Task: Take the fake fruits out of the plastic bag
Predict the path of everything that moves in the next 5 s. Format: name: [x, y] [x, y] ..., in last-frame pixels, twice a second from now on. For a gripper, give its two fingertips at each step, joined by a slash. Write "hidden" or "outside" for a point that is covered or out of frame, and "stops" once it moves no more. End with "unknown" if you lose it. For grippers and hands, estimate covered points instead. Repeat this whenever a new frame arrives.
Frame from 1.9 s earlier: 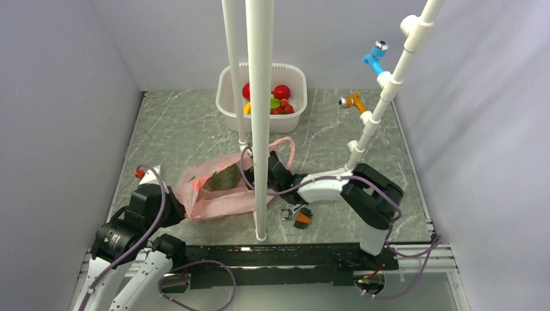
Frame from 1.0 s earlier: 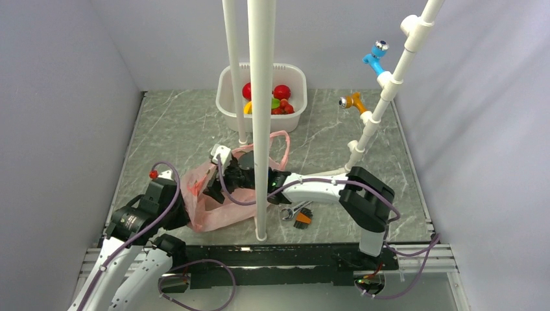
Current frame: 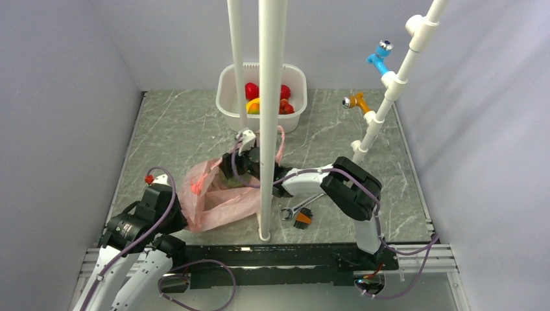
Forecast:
pink plastic bag: [226, 189] [237, 181] [239, 172] [241, 171] [247, 174] [249, 174] [251, 173] [250, 173] [249, 173] [245, 176] [243, 181]
white pipe frame with taps: [307, 112] [323, 112] stops
robot's left gripper: [186, 221]/[186, 221] [191, 205]/[191, 205] [184, 181]/[184, 181] [193, 178]/[193, 178] [210, 189]/[210, 189] [213, 188]/[213, 188] [213, 187]/[213, 187] [211, 187]/[211, 187] [207, 189]/[207, 189] [202, 187]/[202, 187] [200, 191]/[200, 191]
robot's right gripper: [220, 164]/[239, 152] [233, 165]/[248, 156] [233, 165]/[248, 157] [232, 166]/[247, 158] [232, 168]/[248, 159] [234, 176]/[249, 159] [219, 175]/[232, 156] [215, 179]/[223, 162] [211, 177]/[216, 167] [218, 180]/[218, 179] [216, 173]/[217, 173]

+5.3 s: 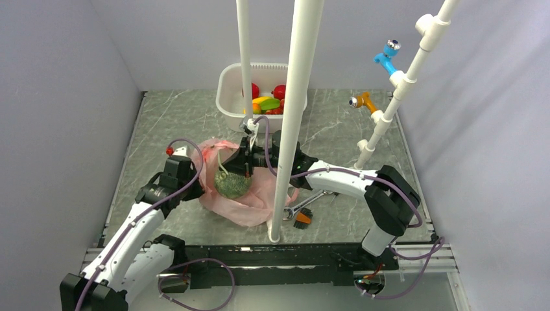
green netted melon: [232, 182] [231, 185] [255, 145] [279, 122] [287, 111] [281, 86] [277, 100] [265, 99] stops
pink plastic bag: [242, 183] [241, 184] [222, 174] [208, 168] [197, 167] stops
robot's left gripper: [202, 189]/[202, 189] [198, 185]/[198, 185] [169, 183]/[169, 183] [145, 180]/[171, 174] [137, 191]/[166, 181] [146, 220]/[169, 215] [148, 225]/[171, 220] [150, 228]/[173, 222] [149, 226]/[172, 222] [145, 209]/[168, 208] [148, 192]/[171, 190]
robot's right gripper: [219, 167]/[220, 167] [219, 170]/[219, 170] [245, 117]/[245, 117] [286, 94]/[286, 94] [286, 83]/[287, 83] [278, 54]/[278, 54] [273, 77]/[273, 77] [262, 92]/[278, 89] [285, 115]/[308, 111] [331, 150]/[358, 146] [381, 170]/[409, 171]

